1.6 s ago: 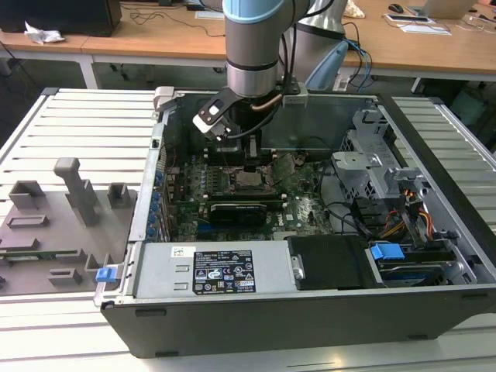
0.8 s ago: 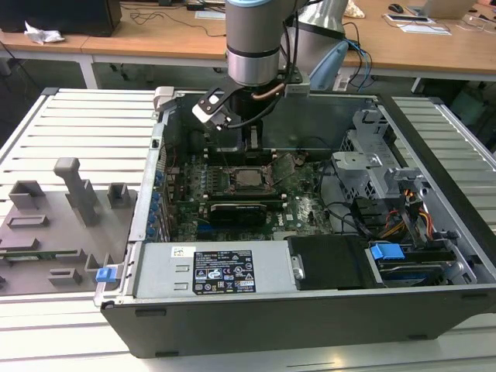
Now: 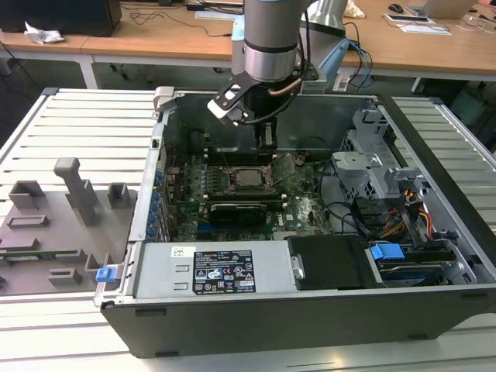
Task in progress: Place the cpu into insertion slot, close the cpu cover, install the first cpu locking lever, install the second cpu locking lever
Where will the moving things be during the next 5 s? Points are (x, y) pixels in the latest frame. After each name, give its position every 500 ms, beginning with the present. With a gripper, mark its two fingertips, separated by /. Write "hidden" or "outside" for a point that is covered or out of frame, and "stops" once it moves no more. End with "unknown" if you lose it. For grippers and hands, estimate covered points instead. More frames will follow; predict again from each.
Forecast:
gripper: (261, 170)/(261, 169) (267, 166)/(267, 166) (280, 166)/(280, 165) (290, 165)/(290, 165) (297, 166)/(297, 165) (301, 166)/(301, 166) (302, 169)/(302, 169) (302, 171)/(302, 170) (300, 170)/(300, 170) (298, 169)/(298, 168) (294, 169)/(294, 168)

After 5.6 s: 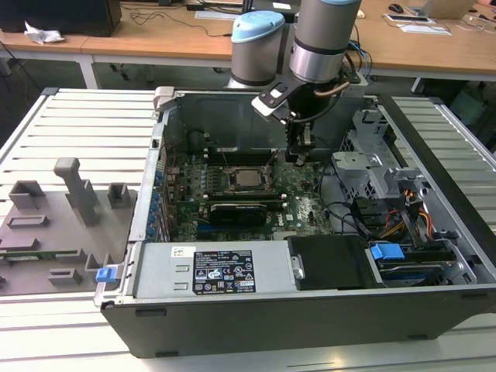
metal CPU socket cover: (276, 164) (272, 164) (267, 164) (257, 172) (251, 178) stops
gripper: (290, 169)/(290, 169) (282, 169)/(282, 169) (274, 170)/(274, 170) (267, 173)/(267, 173) (258, 177)/(258, 177) (251, 180)/(251, 180) (247, 183)/(247, 182) (241, 183)/(241, 183) stops

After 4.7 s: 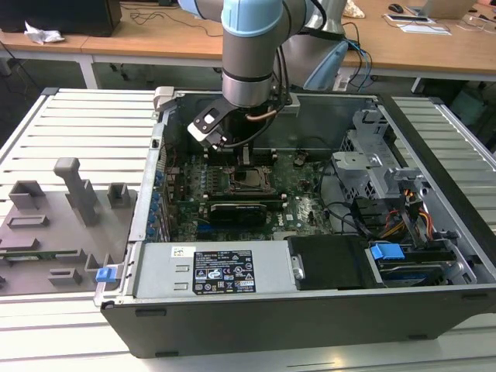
gripper: (239, 185)/(239, 185) (243, 185)/(243, 185) (247, 185)/(247, 185) (248, 185)/(248, 184) (249, 182)/(249, 182) (249, 180)/(249, 180) (249, 176)/(249, 176) (250, 168)/(250, 168) (250, 163)/(250, 163) stops

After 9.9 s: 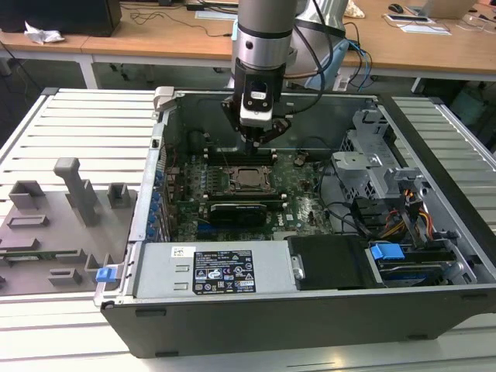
gripper: (250, 163)/(249, 162) (249, 163)/(249, 163) (249, 163)/(249, 163) (249, 163)/(249, 163) (249, 163)/(249, 163) (249, 163)/(249, 163) (249, 163)/(249, 163) (249, 163)/(249, 163) (249, 163)/(249, 163) (249, 163)/(249, 163) (239, 163)/(239, 163)

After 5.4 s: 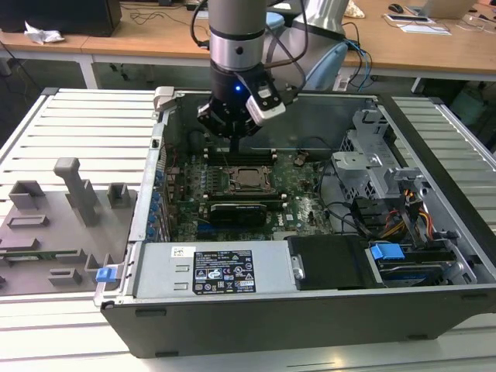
metal CPU locking lever: (224, 157) (224, 157) (224, 157) (224, 157) (224, 157) (224, 157) (226, 157) (229, 157) (233, 157) (237, 158) (241, 159)
gripper: (233, 160)/(233, 160) (226, 160)/(226, 160) (218, 161)/(218, 161) (212, 162)/(212, 162) (211, 159)/(211, 159) (211, 157)/(211, 157) (215, 156)/(215, 156) (221, 156)/(221, 156) (230, 157)/(230, 157) (235, 157)/(234, 157) (236, 159)/(235, 159)

